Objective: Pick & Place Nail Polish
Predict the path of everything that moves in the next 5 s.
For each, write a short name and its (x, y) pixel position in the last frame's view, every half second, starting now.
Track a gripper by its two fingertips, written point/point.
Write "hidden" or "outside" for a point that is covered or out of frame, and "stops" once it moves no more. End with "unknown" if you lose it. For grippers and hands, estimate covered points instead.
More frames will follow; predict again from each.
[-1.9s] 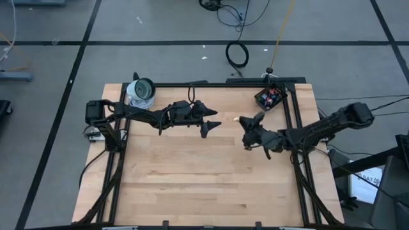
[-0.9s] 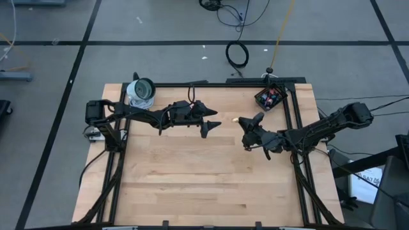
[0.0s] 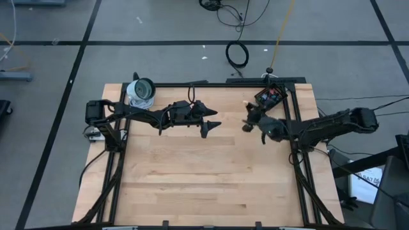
pale nail polish bottle: (247, 103) hidden hidden hidden hidden (261, 99) stops
robot's left gripper: (218, 113)/(221, 123) (218, 113)/(221, 123) (218, 113)/(221, 123) (218, 113)/(221, 123) (219, 107)/(223, 117) (216, 117)/(216, 126) (182, 111)/(188, 122) (160, 116)/(164, 126) stops
robot's right gripper: (246, 106)/(247, 104) (266, 100)/(268, 99) (265, 99)/(270, 97) (256, 102)/(260, 99) (239, 115)/(241, 111) (241, 119)/(242, 114) (248, 119)/(249, 115) (249, 119)/(249, 114) (254, 120)/(254, 115) (261, 123)/(261, 118) (261, 133)/(260, 128)

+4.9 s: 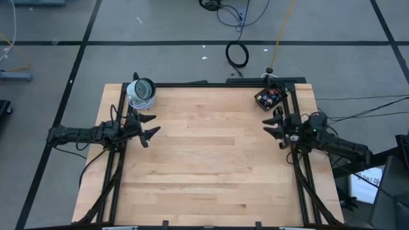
robot's right gripper: (260, 128)/(260, 123) (261, 144)/(259, 139) (257, 145)/(256, 140) stops

